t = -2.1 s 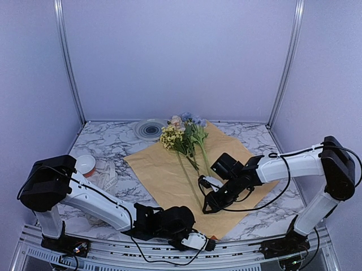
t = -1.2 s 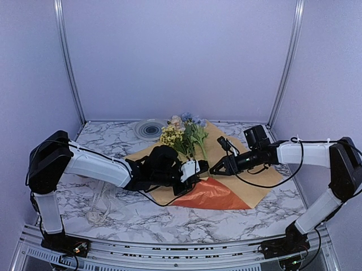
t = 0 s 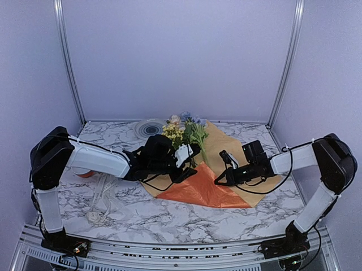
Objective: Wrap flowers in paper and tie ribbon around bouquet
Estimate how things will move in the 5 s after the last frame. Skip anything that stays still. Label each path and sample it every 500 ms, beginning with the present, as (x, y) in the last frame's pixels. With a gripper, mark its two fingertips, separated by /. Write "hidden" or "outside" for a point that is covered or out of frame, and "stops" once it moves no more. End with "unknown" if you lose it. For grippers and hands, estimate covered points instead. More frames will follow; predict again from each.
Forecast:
robot's left gripper: (191, 162)/(197, 173) (184, 185)/(187, 190) (158, 195)/(163, 199) (148, 196)/(153, 201) (176, 196)/(180, 201) (173, 197)/(177, 202) (169, 197)/(173, 201) (159, 200)/(163, 203) (155, 191)/(161, 195) (153, 195)/(158, 198) (167, 183)/(173, 188)
robot's right gripper: (215, 182)/(215, 182) (216, 181)/(216, 181) (216, 180)/(216, 180) (216, 181)/(216, 181) (217, 179)/(217, 179) (220, 156)/(225, 155) (203, 199)/(204, 199) (223, 202)/(224, 202) (226, 201)/(227, 201) (227, 196)/(228, 196) (227, 196)/(228, 195)

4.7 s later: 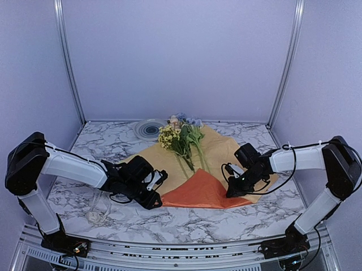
tan and orange wrapping paper: (198, 172) (198, 172) (198, 172) (198, 172) (198, 172) (198, 172) (197, 172) (195, 171) stops
robot's left gripper: (156, 202)/(161, 205) (191, 173)/(197, 179) (206, 191)/(212, 198) (206, 191)/(212, 198) (206, 191)/(212, 198) (206, 191)/(211, 198) (205, 191)/(211, 198) (211, 184)/(217, 191) (209, 184)/(215, 190) (199, 180)/(206, 186) (202, 181)/(208, 185)
robot's right gripper: (227, 195)/(229, 195) (229, 195)/(231, 195) (231, 195)/(238, 193) (246, 169)/(264, 173) (240, 196)/(252, 205) (240, 201)/(249, 209) (244, 203)/(244, 203) (249, 196)/(249, 196) (240, 175)/(240, 175) (227, 177)/(227, 177) (222, 182)/(223, 182)

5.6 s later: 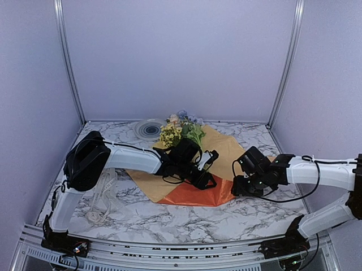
tan and orange wrapping paper: (196, 171) (197, 171) (198, 171) (196, 171) (194, 170) (193, 169) (192, 169) (183, 165) (176, 164) (173, 164) (173, 163)
robot's left gripper: (209, 181)/(215, 186) (212, 183)/(219, 190) (220, 179)/(228, 188) (219, 183)/(226, 191) (210, 178)/(217, 183) (188, 166)/(198, 173) (178, 183)/(184, 187) (183, 183)/(183, 183) (183, 182)/(183, 182) (183, 181)/(183, 181) (170, 174)/(179, 176)
robot's right gripper: (231, 191)/(244, 192) (229, 195)/(245, 200) (236, 195)/(242, 197) (236, 191)/(237, 191) (229, 188)/(229, 188) (227, 185)/(227, 185) (225, 183)/(225, 183) (211, 181)/(211, 181) (192, 190)/(192, 190) (188, 191)/(188, 191) (187, 202)/(187, 202)

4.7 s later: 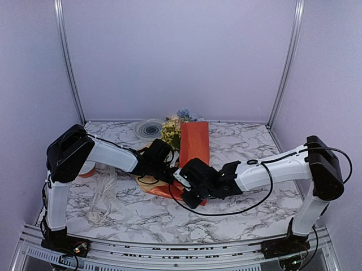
robot's left gripper: (182, 180)/(184, 181) (160, 162)/(170, 164) (154, 160)/(167, 159) (164, 166)/(164, 166) (164, 170)/(164, 170) (164, 167)/(164, 167) (167, 159)/(167, 159) (164, 168)/(164, 168) (164, 168)/(164, 168) (153, 151)/(163, 154) (178, 187)/(181, 191)
robot's right gripper: (185, 194)/(185, 194) (186, 202)/(186, 202) (186, 202)/(186, 202) (186, 202)/(186, 201) (184, 194)/(189, 188) (192, 204)/(193, 204) (189, 199)/(190, 198) (196, 205)/(197, 204) (187, 193)/(188, 192) (187, 199)/(188, 199) (185, 200)/(186, 199)

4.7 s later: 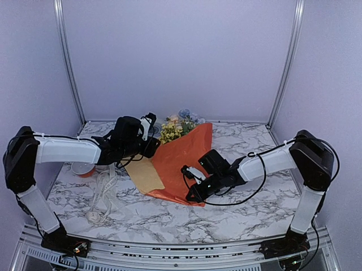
robot's left gripper: (152, 141)/(161, 144) (177, 191)/(179, 195) (177, 199)/(178, 202) stops
robot's right gripper: (187, 199)/(187, 199) (185, 200)/(186, 199) (192, 192)/(192, 192) (210, 160)/(210, 160) (214, 140)/(215, 140) (187, 159)/(187, 159) (199, 138)/(199, 138) (206, 125)/(206, 125) (192, 178)/(192, 178) (201, 202)/(201, 202) (192, 182)/(192, 182)

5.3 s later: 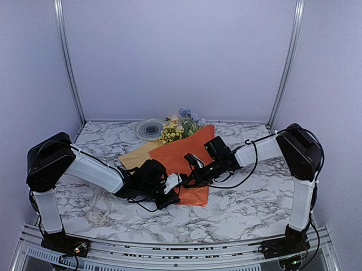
tan and orange wrapping paper: (174, 165) (174, 165) (174, 165) (175, 165) (183, 165) (191, 165) (191, 165) (192, 164) stops
yellow flower sprig: (177, 150) (177, 150) (177, 150) (177, 149) (179, 148) (180, 147) (180, 147) (182, 145) stops
robot's left gripper: (177, 198)/(179, 201) (150, 170)/(160, 174) (123, 175)/(135, 170) (137, 170)/(138, 170) (160, 147)/(160, 147) (187, 152)/(187, 152) (189, 162)/(189, 162) (201, 155)/(201, 155) (205, 164)/(205, 164) stops
robot's right gripper: (184, 186)/(184, 186) (182, 190)/(182, 190) (182, 190)/(182, 190) (182, 190)/(182, 190) (182, 190)/(182, 190) (183, 189)/(183, 189) (201, 171)/(201, 171) (200, 178)/(200, 178) (202, 179)/(202, 179) (211, 163)/(214, 164) (201, 173)/(205, 173)

